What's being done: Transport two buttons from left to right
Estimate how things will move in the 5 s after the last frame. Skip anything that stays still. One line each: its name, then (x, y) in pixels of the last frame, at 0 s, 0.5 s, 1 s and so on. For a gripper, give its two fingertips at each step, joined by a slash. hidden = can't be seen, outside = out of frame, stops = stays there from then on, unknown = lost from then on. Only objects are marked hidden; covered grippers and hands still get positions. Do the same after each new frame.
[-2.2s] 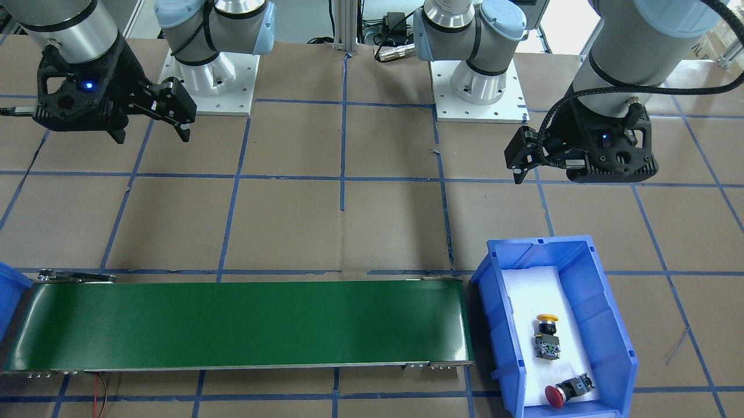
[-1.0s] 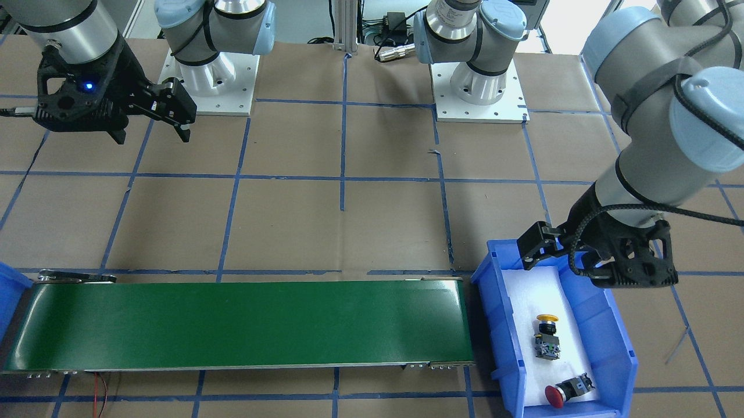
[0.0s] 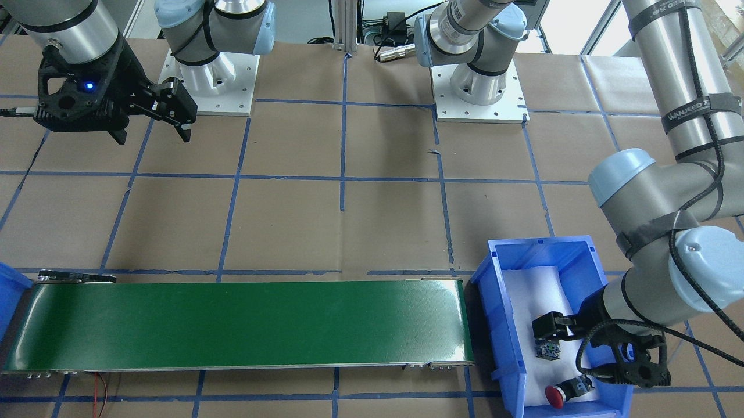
yellow push button: (548, 337) (548, 337) (548, 337) (548, 337) (548, 336) (549, 336) (552, 304) (556, 265) (515, 278) (468, 298) (421, 318)
robot's left gripper: (587, 341)/(538, 339) (581, 342)/(540, 340) (569, 341)/(531, 339) (561, 339)/(524, 338) (552, 341)/(529, 340) (560, 338)/(541, 337) (583, 311)/(562, 310) (576, 261)/(552, 261) (494, 278)/(471, 279) (453, 317)/(432, 317) (448, 320)/(423, 321)

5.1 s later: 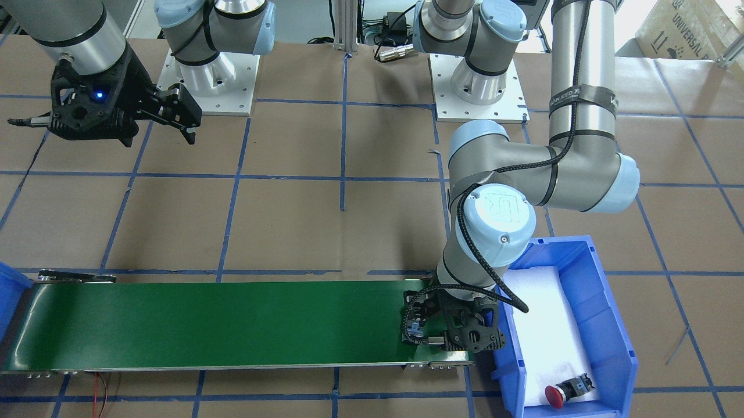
yellow push button: (415, 320) (387, 318) (379, 318) (373, 318) (366, 319) (359, 319) (354, 319) (348, 319) (341, 319) (333, 319) (325, 319)
robot's left gripper: (452, 320)/(423, 321) (510, 308)/(457, 312) (597, 314)/(543, 311) (604, 332)/(552, 322) (598, 349)/(549, 321) (592, 369)/(551, 329) (587, 379)/(549, 338) (582, 384)/(544, 342) (590, 394)/(550, 351) (586, 403)/(547, 360) (581, 405)/(543, 362)
robot's right gripper: (192, 141)/(135, 143) (192, 142)/(135, 144) (191, 143)/(133, 145) (191, 144)/(133, 145) (191, 144)/(134, 146) (193, 144)/(136, 146) (193, 144)/(136, 146) (192, 148)/(135, 150) (184, 180)/(124, 182) (199, 217)/(141, 221) (249, 251)/(195, 255)

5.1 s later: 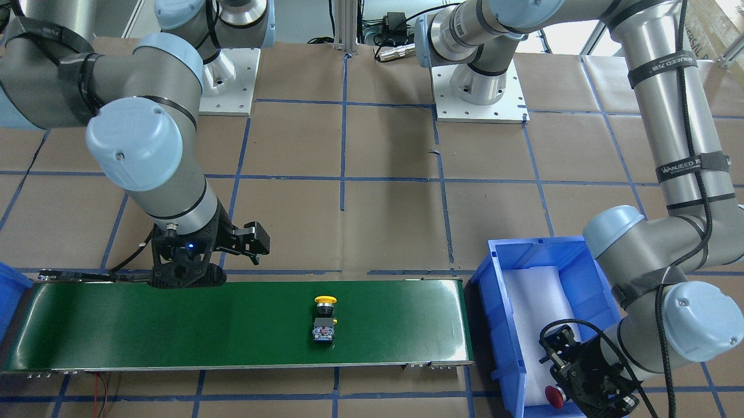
yellow push button: (324, 319) (317, 319) (310, 319) (305, 319) (298, 319) (239, 318) (173, 316) (136, 315) hidden hidden hidden
red push button: (570, 390) (570, 390) (570, 390) (570, 390) (570, 390) hidden hidden hidden (557, 372) stops
robot's left gripper: (580, 405)/(543, 362) (573, 404)/(537, 361) (569, 403)/(534, 360) (565, 403)/(530, 361) (563, 404)/(529, 362) (558, 401)/(532, 369) (553, 395)/(537, 375) (553, 394)/(538, 376) (562, 379)/(545, 361) (558, 371)/(539, 349) (552, 374)/(530, 349)
robot's right gripper: (254, 257)/(200, 260) (288, 295)/(237, 292) (307, 311)/(258, 306) (314, 324)/(265, 318) (320, 331)/(272, 327) (310, 338)/(280, 338) (245, 339)/(221, 343) (110, 327)/(83, 335) outside outside outside

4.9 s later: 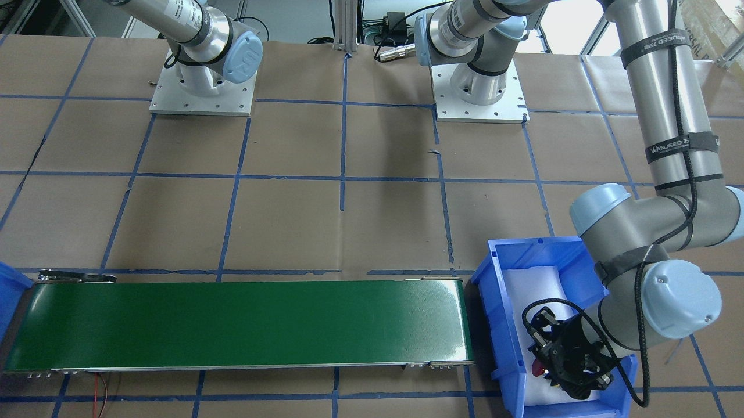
robot's left gripper: (553, 373)/(531, 348) (550, 376)/(529, 352) (546, 374)/(529, 355) (543, 371)/(535, 362) (553, 370)/(548, 365) (553, 369)/(547, 363) (557, 376)/(538, 355) (556, 374)/(537, 354) (553, 372)/(539, 357) (551, 370)/(541, 359) (551, 367)/(545, 362)

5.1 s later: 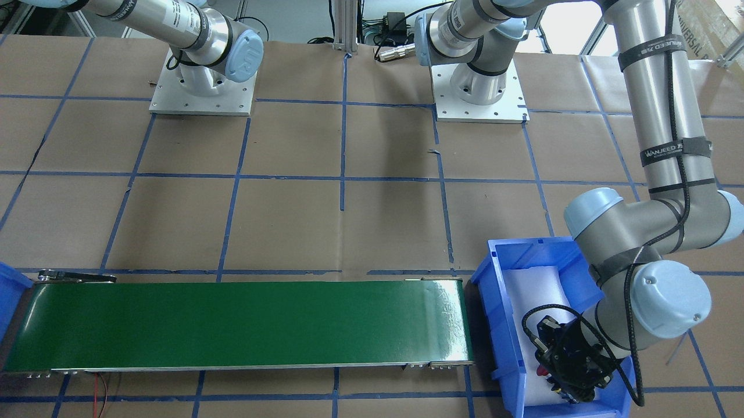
red push button: (560, 381) (560, 381) (560, 381) (560, 382) (560, 383) (562, 384) (568, 382) (556, 359) (542, 336) (517, 318) (455, 319)
robot's left gripper: (551, 366)/(546, 362) (553, 365)/(546, 358) (559, 374)/(536, 351) (557, 374)/(536, 352) (554, 371)/(538, 355) (550, 366)/(547, 363) (558, 359)/(556, 356) (574, 323)/(571, 320) (545, 299)/(541, 296) (479, 295)/(475, 293) (425, 299)/(421, 297)
robot's right gripper: outside outside (37, 331)/outside (127, 285)/(88, 289) (146, 250)/(110, 250) (149, 247)/(113, 246) (149, 246)/(112, 246) (149, 248)/(113, 248) (149, 248)/(113, 248) (150, 249)/(114, 249) (155, 247)/(120, 248)

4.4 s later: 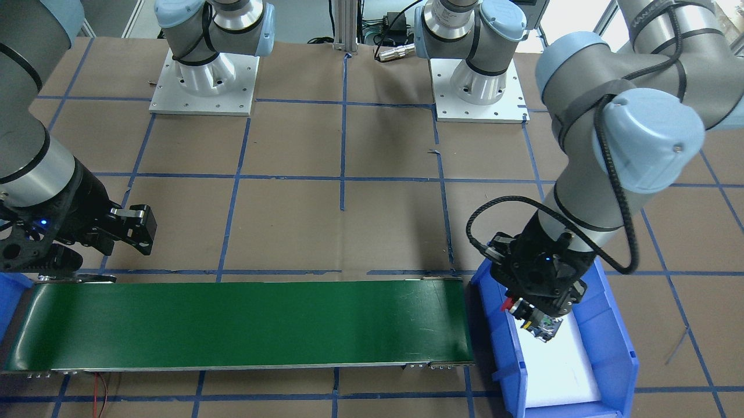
red push button: (532, 318) (470, 319) (425, 321) (412, 325) (403, 327) (395, 327) (388, 327) (380, 326) (372, 326) (365, 327) (362, 327)
robot's left gripper: (498, 296)/(494, 293) (434, 295)/(431, 294) (409, 312)/(405, 311) (417, 320)/(397, 311) (473, 321)/(423, 299) (535, 282)/(480, 259) (555, 229)/(496, 206) (554, 206)/(496, 185) (554, 194)/(496, 176) (556, 189)/(496, 178) (561, 187)/(500, 180)
robot's right gripper: (150, 249)/(114, 249) (154, 247)/(119, 248) (155, 248)/(120, 248) (154, 248)/(119, 248) (155, 248)/(120, 249) (156, 248)/(120, 250) (155, 245)/(119, 251) (166, 239)/(117, 253) (175, 235)/(119, 253) (193, 241)/(135, 262) (225, 247)/(169, 273)

